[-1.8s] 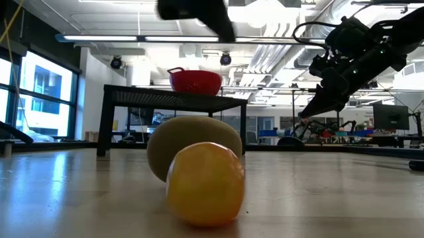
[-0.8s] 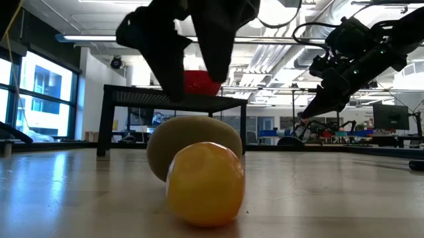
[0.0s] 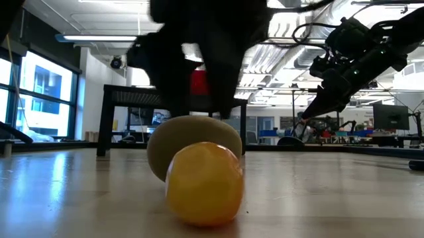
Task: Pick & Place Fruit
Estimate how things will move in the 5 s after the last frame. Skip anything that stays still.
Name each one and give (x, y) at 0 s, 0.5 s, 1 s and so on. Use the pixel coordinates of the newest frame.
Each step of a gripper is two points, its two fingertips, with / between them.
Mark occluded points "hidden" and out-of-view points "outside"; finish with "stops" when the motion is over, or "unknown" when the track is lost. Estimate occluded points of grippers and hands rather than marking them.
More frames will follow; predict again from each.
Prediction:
brown kiwi: (194, 152) (195, 152) (195, 151) (188, 151) (176, 152) (180, 150) (199, 131) (209, 83) hidden hidden hidden
robot's left gripper: (189, 128)/(227, 116) (190, 141)/(228, 132) (190, 143)/(225, 135) (197, 159)/(224, 154) (185, 173)/(208, 176) (195, 171)/(216, 171) (211, 162)/(233, 161) (221, 71)/(237, 61) outside (189, 32)/(201, 28) (202, 60)/(214, 56)
robot's right gripper: (302, 118)/(302, 118) (302, 118)/(302, 118) (302, 118)/(302, 118) (302, 118)/(302, 118) (302, 118)/(302, 118) (302, 118)/(302, 118) (302, 118)/(302, 118) (302, 118)/(302, 118) (304, 123)/(304, 123) (292, 107)/(292, 107) (292, 106)/(292, 106)

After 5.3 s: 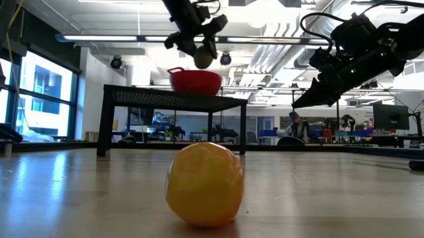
brown kiwi: (203, 58) (206, 64) (206, 66) stops
robot's left gripper: (202, 60)/(215, 57) (206, 66)/(218, 65) (205, 66)/(217, 66) (203, 67)/(220, 66) (221, 37)/(238, 32) (240, 12)/(252, 7) outside (255, 6)/outside (259, 8)/outside (262, 1)/outside outside

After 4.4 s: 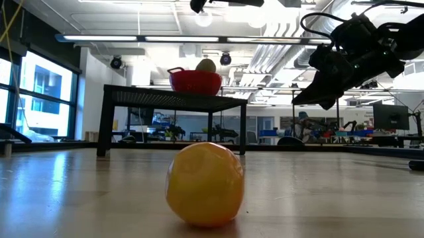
robot's left gripper: (262, 2)/outside (262, 0)/outside outside outside outside outside outside (239, 27)/(239, 27) (260, 8)/(260, 8) (260, 40)/(260, 40) (264, 34)/(264, 34)

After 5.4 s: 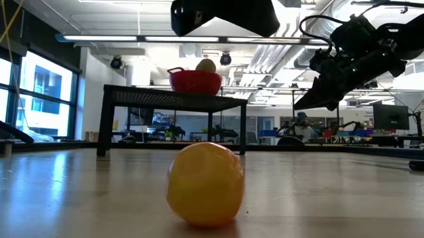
small orange fruit: (205, 184) (205, 184) (205, 184) (205, 184) (205, 184) (205, 184) (205, 184) (205, 184) (207, 184) (217, 136) (230, 77)
robot's left gripper: (270, 31)/(271, 30) (262, 44)/(281, 12) (262, 43)/outside (242, 49)/outside (217, 104)/(238, 52) (209, 137)/(233, 94) (200, 186)/(220, 177) (198, 189)/(221, 181) (201, 188)/(216, 183) (213, 184)/(231, 176) (252, 112)/(267, 98)

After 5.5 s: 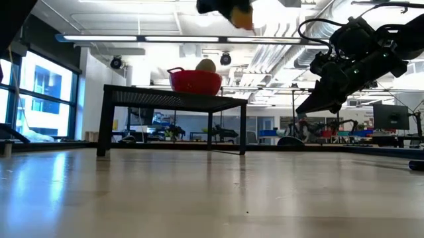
small orange fruit: (242, 18) (212, 34) (192, 49) (193, 60) (195, 67) (196, 69) (197, 73) stops
robot's left gripper: (235, 27)/(241, 15) (198, 30)/(204, 27) (185, 53)/(193, 52) (187, 63)/(196, 61) (192, 70)/(200, 68) (191, 71)/(200, 70) (192, 70)/(204, 68) (194, 54)/(205, 51) (203, 52)/(203, 51) (221, 44)/(222, 43) (249, 36)/(249, 36)

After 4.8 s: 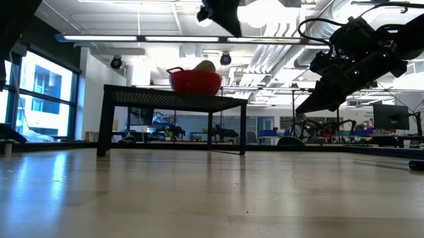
robot's left gripper: (238, 38)/(238, 38) (251, 35)/(251, 35) (269, 61)/(269, 61) (283, 68)/(283, 68) (268, 60)/(268, 60) (246, 39)/(246, 39) (223, 53)/(223, 53) (207, 45)/(207, 45) (184, 29)/(184, 29) (162, 27)/(162, 27) (121, 24)/(121, 24)
robot's right gripper: (296, 112)/(296, 112) (296, 112)/(296, 112) (296, 114)/(296, 114) (298, 115)/(298, 115) (295, 108)/(295, 108) (292, 82)/(292, 82) (307, 66)/(307, 66) (311, 52)/(311, 52) (316, 51)/(316, 51) (321, 37)/(321, 37) (321, 35)/(321, 36)

